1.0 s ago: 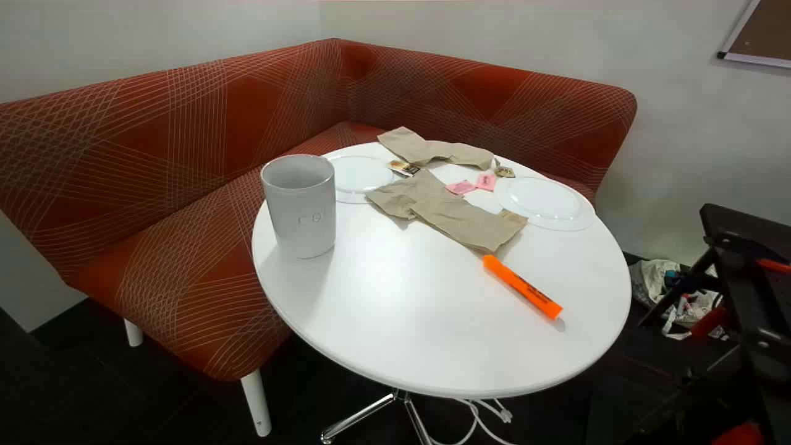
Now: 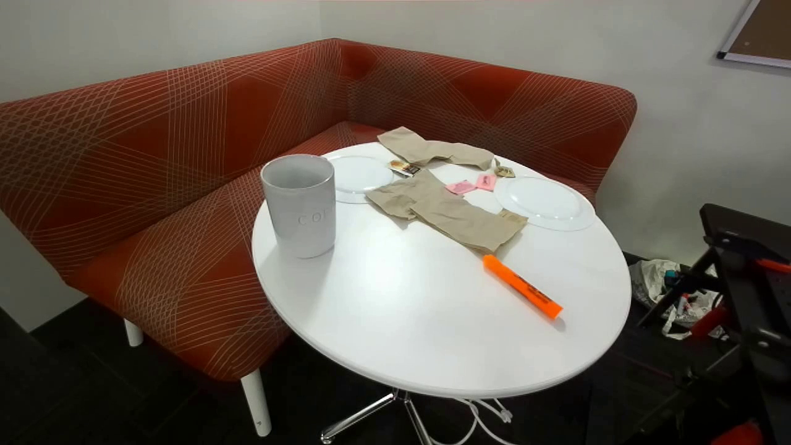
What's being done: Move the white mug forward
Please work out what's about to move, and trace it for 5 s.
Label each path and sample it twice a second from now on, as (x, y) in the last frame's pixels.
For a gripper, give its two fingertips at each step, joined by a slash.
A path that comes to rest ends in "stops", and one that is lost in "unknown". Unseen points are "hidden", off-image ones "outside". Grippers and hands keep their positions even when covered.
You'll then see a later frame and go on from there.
gripper: outside (703, 58)/(692, 65) (537, 56)/(478, 63) (443, 61)/(374, 64) (440, 61)/(372, 65) (436, 88)/(373, 98) (417, 108)/(355, 118) (386, 136)/(322, 143) (369, 158)/(307, 165) (366, 178)/(306, 186) (345, 188)/(316, 193)

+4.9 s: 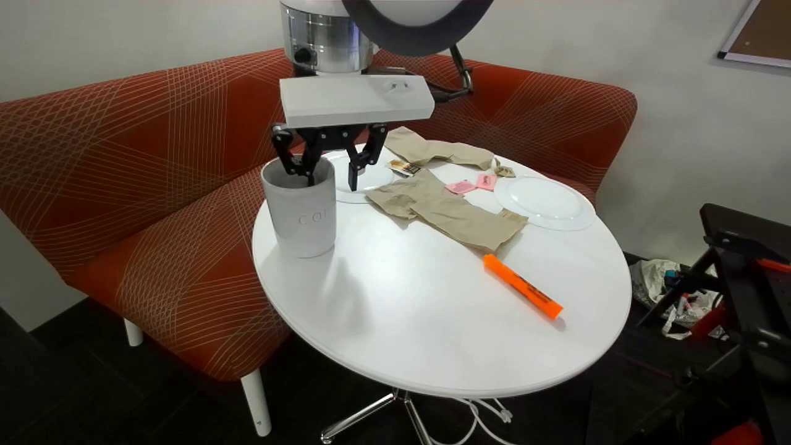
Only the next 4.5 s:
white mug: (299, 206) (297, 203) (315, 204) (346, 206) (384, 207) (426, 214) (451, 220) (457, 222) stops
gripper: (351, 186)/(312, 192) (333, 193)/(326, 194) (349, 192)/(342, 194) (376, 190)/(369, 192) (416, 191)/(409, 193) (457, 202)/(450, 203) (480, 205)/(473, 207) (496, 171)/(457, 180) (543, 132)/(486, 150) (578, 102)/(529, 127)

